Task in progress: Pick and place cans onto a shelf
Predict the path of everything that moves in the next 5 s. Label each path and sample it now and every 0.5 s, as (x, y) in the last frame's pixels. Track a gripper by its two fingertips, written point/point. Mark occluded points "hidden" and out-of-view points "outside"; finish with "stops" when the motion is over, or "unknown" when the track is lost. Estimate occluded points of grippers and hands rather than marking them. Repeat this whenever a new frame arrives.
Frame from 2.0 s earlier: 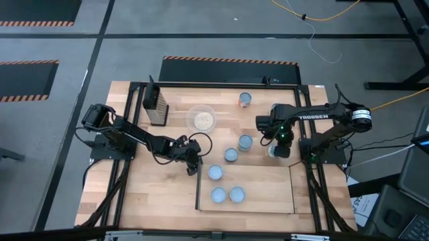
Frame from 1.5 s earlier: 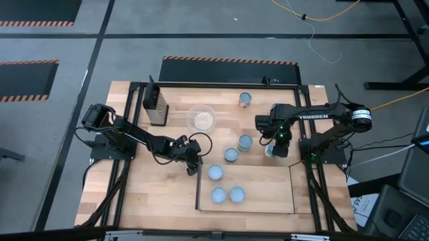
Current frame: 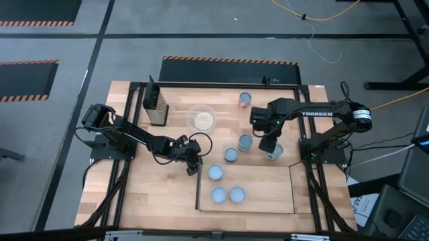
white and teal can: (273, 152) (274, 152) (274, 152) (276, 152) (271, 150) (262, 147) (247, 153) (238, 167) (237, 172) stops
robot's left gripper: (198, 154)/(200, 159) (198, 154)/(200, 159) (198, 154)/(200, 159) (198, 154)/(199, 159) (200, 148)/(202, 154) (201, 142)/(203, 148) (198, 135)/(200, 142) stops
robot's right gripper: (268, 144)/(270, 141) (266, 149)/(269, 146) (269, 151)/(272, 148) (270, 151)/(273, 149) (272, 150)/(272, 150) (267, 148)/(267, 147) (251, 152)/(251, 151) (246, 172)/(246, 172) (243, 176)/(243, 176) stops

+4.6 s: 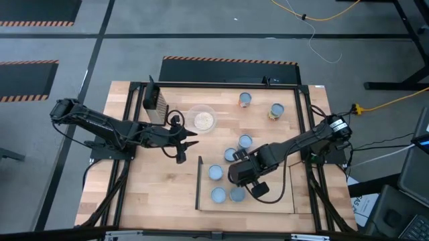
robot's right gripper: (244, 178)/(243, 178) (244, 179)/(243, 177) (244, 180)/(242, 177) (245, 177)/(243, 173) (253, 156)/(251, 152) (251, 145)/(251, 142) (248, 147)/(248, 144) (246, 148)/(245, 144) (245, 148)/(245, 145) stops

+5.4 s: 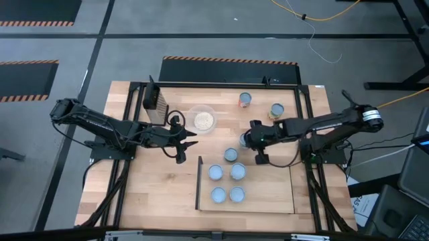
yellow-green labelled can: (246, 142) (263, 152) (277, 168) (279, 173) (279, 176) stops
robot's right gripper: (247, 146)/(246, 146) (266, 157)/(266, 157) (282, 175)/(282, 175) (282, 178)/(282, 178) (283, 184)/(283, 184) (283, 185)/(283, 184) (284, 186)/(283, 183) (285, 186)/(283, 183) (270, 169)/(269, 166) (252, 151)/(252, 147) (237, 145)/(238, 139)

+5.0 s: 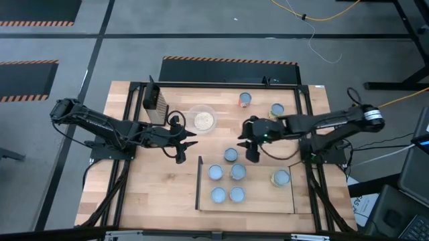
teal labelled can: (231, 155) (231, 155) (231, 155) (232, 151) (234, 147) (235, 128) (243, 129) (248, 136) (247, 138) (246, 140) hidden
robot's right gripper: (237, 145)/(238, 139) (234, 150)/(234, 145) (234, 152)/(234, 147) (234, 152)/(234, 149) (235, 146)/(235, 145) (236, 118)/(236, 118) (242, 125)/(242, 124) (246, 134)/(246, 134) (245, 139)/(244, 139) (241, 138)/(240, 138) (242, 137)/(239, 135)

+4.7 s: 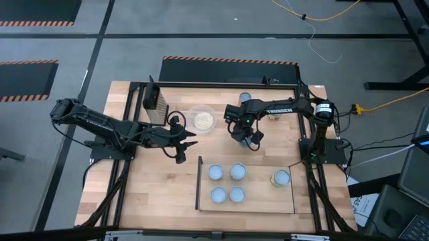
teal labelled can: (245, 141) hidden hidden hidden hidden hidden hidden hidden hidden hidden (277, 206)
robot's right gripper: (242, 137)/(240, 136) (242, 136)/(239, 133) (243, 142)/(243, 139) (243, 144)/(244, 141) (241, 145)/(242, 142) (241, 146)/(242, 143) (243, 145)/(244, 143) (247, 145)/(247, 144) (256, 147)/(256, 146) (270, 183)/(270, 183) (284, 212)/(283, 211)

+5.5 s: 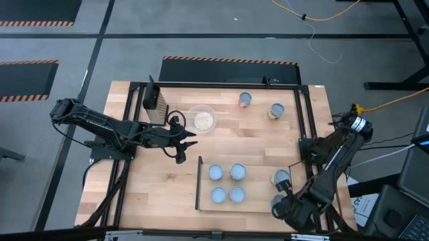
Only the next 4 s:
robot's left gripper: (197, 136)/(198, 142) (197, 136)/(198, 142) (197, 136)/(198, 142) (197, 136)/(198, 142) (197, 136)/(198, 142) (197, 136)/(198, 142) (197, 136)/(198, 142) (197, 136)/(198, 142) (191, 124)/(192, 131)
robot's right gripper: (285, 211)/(285, 210) (285, 208)/(284, 207) (284, 208)/(284, 207) (287, 206)/(285, 203) (287, 207)/(285, 203) (286, 211)/(283, 207) (271, 206)/(268, 202) (251, 156)/(249, 152) (244, 123)/(243, 119)

